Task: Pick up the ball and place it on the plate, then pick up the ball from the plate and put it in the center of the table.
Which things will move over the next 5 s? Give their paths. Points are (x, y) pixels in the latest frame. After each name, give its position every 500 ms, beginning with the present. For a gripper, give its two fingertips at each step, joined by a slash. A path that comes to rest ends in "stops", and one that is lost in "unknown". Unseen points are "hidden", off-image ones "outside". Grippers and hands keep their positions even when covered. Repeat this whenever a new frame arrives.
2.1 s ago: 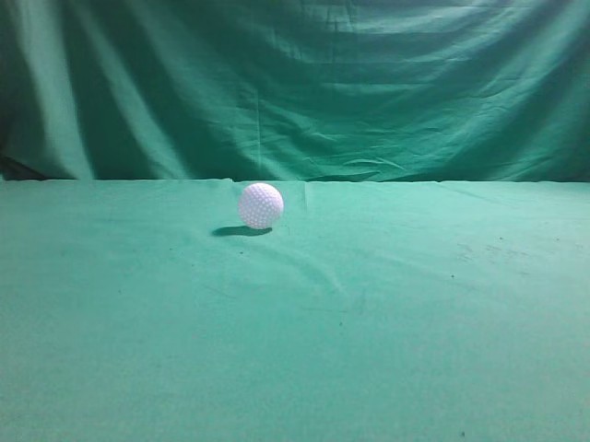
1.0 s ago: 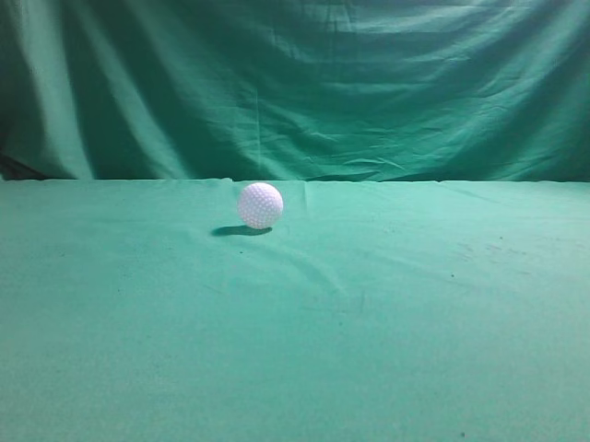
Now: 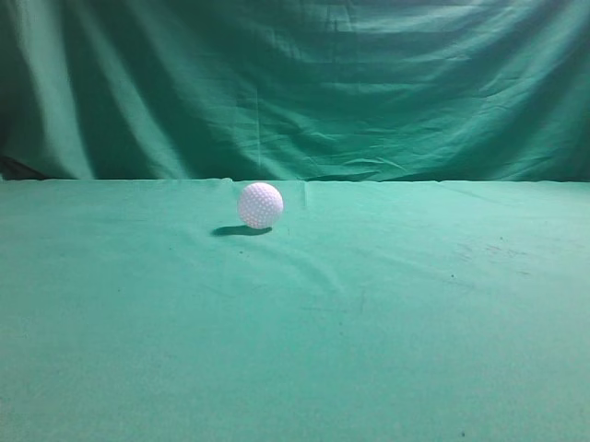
white dimpled ball: (261, 205) (261, 205) (261, 205) (261, 205) (261, 205) (259, 205) (224, 130) (181, 27) (122, 0) hidden hidden
left gripper: outside outside (129, 52)/(144, 46) (219, 134)/(262, 128) (222, 185)/(290, 185) (230, 219)/(285, 221) (206, 146)/(246, 146) (163, 44)/(205, 41) (101, 6)/(146, 12) outside outside

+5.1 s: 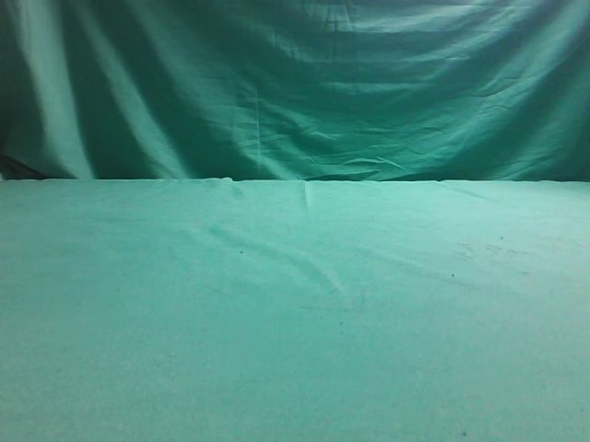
white dimpled ball: hidden hidden hidden hidden hidden (111, 228) (293, 237) (449, 242) (544, 243) (570, 239) (572, 235)
right gripper: outside outside outside outside outside outside outside outside outside (557, 175)/(588, 175) (559, 209)/(588, 209)

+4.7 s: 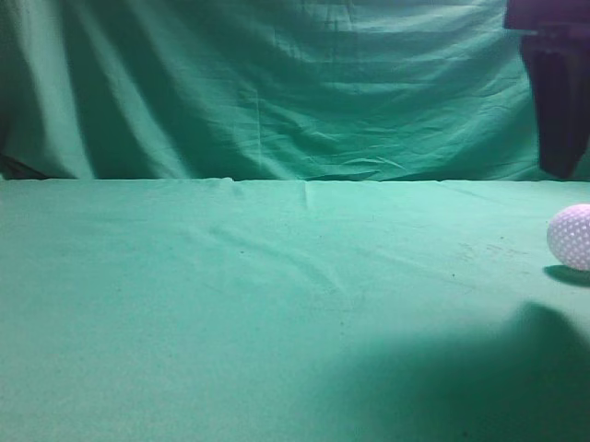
white dimpled ball: (580, 238) (567, 234) (565, 232) (560, 215) (441, 130) (320, 149) (267, 203) stops
right gripper: (557, 175)/(588, 175) (560, 228)/(588, 227) (525, 252)/(588, 250) (515, 240)/(586, 239) (403, 153)/(461, 154) (288, 171)/(340, 169) (237, 221)/(287, 215) (215, 171)/(287, 165) outside outside outside

